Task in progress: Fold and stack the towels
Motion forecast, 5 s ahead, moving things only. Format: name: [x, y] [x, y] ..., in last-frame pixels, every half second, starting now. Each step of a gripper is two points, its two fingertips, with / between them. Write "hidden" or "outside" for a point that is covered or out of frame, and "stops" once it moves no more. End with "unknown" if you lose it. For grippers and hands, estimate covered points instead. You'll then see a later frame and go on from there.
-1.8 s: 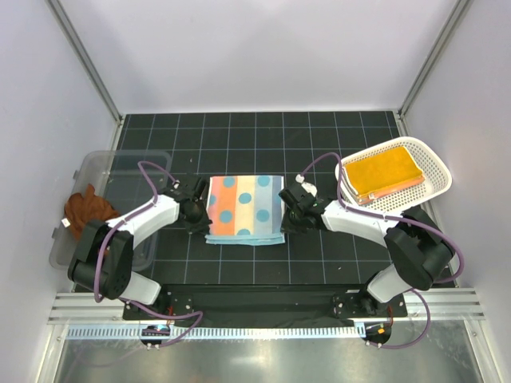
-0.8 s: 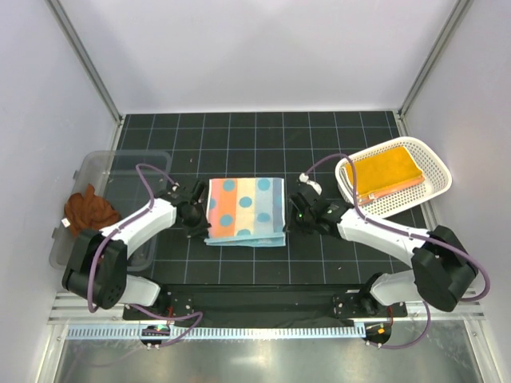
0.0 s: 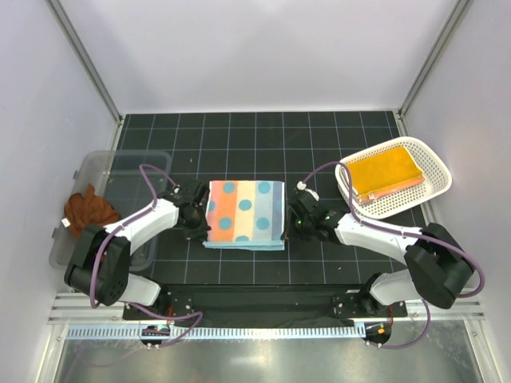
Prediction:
robot's left gripper: [206, 239]/[206, 239] [208, 244]/[208, 244] [209, 227]/[209, 227] [206, 247]/[206, 247] [207, 251]/[207, 251] [207, 198]/[221, 196] [214, 196]/[224, 196] [210, 186]/[220, 187] [211, 187]/[218, 188] [214, 190]/[217, 191] [216, 192]/[216, 192]
robot's right gripper: [282, 238]/[282, 238] [285, 247]/[285, 247] [280, 232]/[280, 232] [285, 251]/[285, 251] [285, 253]/[285, 253] [277, 219]/[290, 221] [275, 195]/[289, 194] [280, 198]/[289, 196] [283, 195]/[286, 195] [280, 194]/[285, 194] [283, 192]/[283, 192]

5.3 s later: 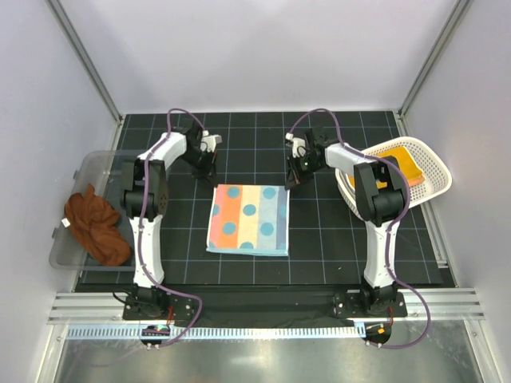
striped polka-dot towel: [249, 220] [251, 218] [250, 224] [249, 231] [249, 233] [250, 235] stops
robot's left gripper: [218, 186]/[218, 186] [216, 185]/[216, 185] [210, 208]/[210, 208] [209, 223]/[209, 223] [209, 229]/[209, 229] [209, 236]/[210, 236] [201, 241]/[205, 241] [216, 235]/[221, 234] [205, 240]/[217, 235] [208, 245]/[216, 240] [210, 242]/[215, 239]
robot's right gripper: [287, 188]/[287, 188] [291, 182]/[291, 182] [287, 214]/[287, 214] [289, 225]/[289, 225] [289, 234]/[289, 234] [290, 237]/[290, 237] [286, 243]/[294, 242] [282, 231]/[291, 230] [289, 241]/[301, 245] [288, 242]/[298, 248] [291, 243]/[292, 244]

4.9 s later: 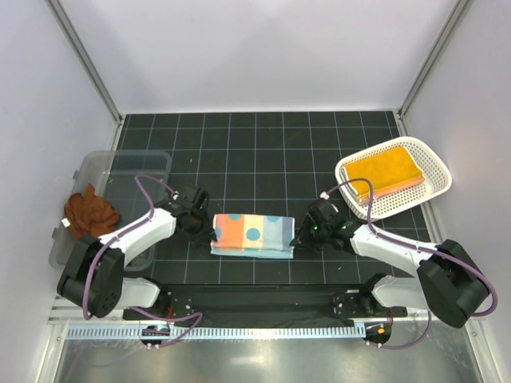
striped polka-dot towel: [252, 236] [252, 236] [252, 237] [251, 238] [251, 240] [251, 240] [253, 241] [269, 232] [308, 204] [346, 193] [366, 180]
robot's left gripper: [210, 242]/[216, 239] [213, 239]/[213, 239] [209, 227]/[209, 227] [210, 252]/[210, 252] [202, 246]/[209, 243] [211, 244]/[218, 241] [212, 247]/[219, 245] [210, 235]/[219, 231] [205, 208]/[216, 205] [206, 210]/[217, 207] [210, 203]/[221, 200]
robot's right gripper: [291, 244]/[293, 245] [291, 244]/[291, 244] [290, 234]/[290, 234] [293, 252]/[293, 252] [294, 249]/[305, 255] [282, 238]/[300, 242] [276, 243]/[288, 244] [292, 237]/[292, 237] [334, 188]/[335, 188] [375, 177]/[375, 177] [398, 164]/[398, 164]

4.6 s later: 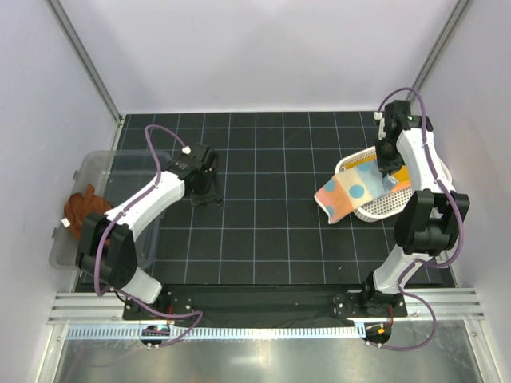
striped polka-dot towel: [356, 190] [370, 176] [380, 167] stops
brown towel: [95, 227] [95, 227] [95, 227] [95, 227] [96, 227] [97, 228] [122, 181] [211, 184] [234, 205] [235, 214] [238, 219]
robot's left gripper: [207, 204]/[219, 201] [211, 203]/[222, 200] [216, 190]/[228, 187] [216, 193]/[229, 190] [134, 181]/[152, 166] [105, 238]/[116, 223] [128, 167]/[128, 167] [245, 159]/[245, 159] [236, 242]/[251, 242] [183, 187]/[196, 180] [187, 192]/[198, 186]
robot's right gripper: [384, 175]/[385, 175] [404, 157]/[405, 157] [409, 154]/[409, 154] [406, 155]/[413, 155] [360, 133]/[389, 134] [316, 131]/[344, 131] [312, 131]/[340, 132] [312, 138]/[339, 141] [299, 194]/[322, 197] [243, 160]/[256, 160] [236, 163]/[245, 163]

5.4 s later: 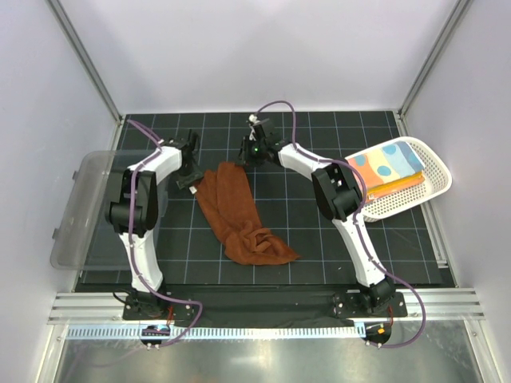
brown towel: [238, 219] [238, 217] [266, 208] [276, 195] [268, 186] [280, 221] [272, 214] [244, 180] [253, 174] [265, 189] [274, 201]
robot's left gripper: [188, 188]/[197, 183] [200, 176]/[200, 176] [219, 174]/[219, 174] [231, 131]/[231, 131] [211, 140]/[211, 140] [198, 157]/[198, 157] [215, 111]/[215, 111] [213, 107]/[213, 107] [218, 119]/[218, 119] [204, 178]/[204, 178] [213, 111]/[213, 111]
robot's right gripper: [235, 164]/[240, 165] [256, 169]/[256, 169] [325, 166]/[325, 166] [330, 129]/[330, 129] [313, 137]/[313, 137] [366, 163]/[366, 163] [306, 100]/[306, 100] [282, 109]/[282, 109] [295, 107]/[295, 107] [351, 187]/[351, 187] [338, 104]/[338, 104]

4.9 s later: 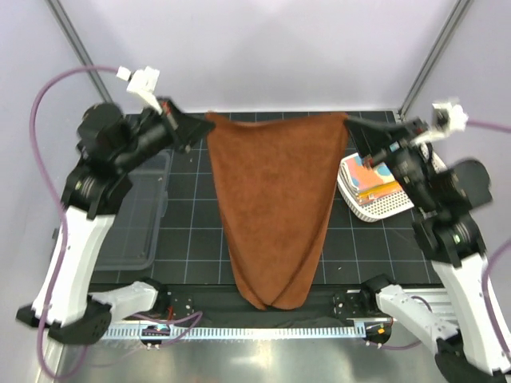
brown towel: [275, 203] [265, 190] [260, 185] [260, 188] stops
robot's left gripper: [212, 120]/[212, 120] [220, 117]/[220, 117] [218, 117]/[218, 117] [210, 128]/[221, 123] [224, 162]/[238, 160] [221, 235]/[231, 231] [224, 245]/[230, 242] [228, 241]/[230, 240] [229, 250]/[229, 250] [227, 250]/[227, 250] [222, 252]/[222, 252]
robot's right gripper: [344, 116]/[344, 116] [303, 108]/[303, 108] [288, 104]/[288, 104] [288, 107]/[299, 111] [271, 170]/[278, 170] [275, 239]/[281, 239] [287, 243]/[293, 243] [290, 236]/[294, 236] [276, 245]/[279, 245] [308, 245]/[313, 245] [282, 240]/[289, 239]

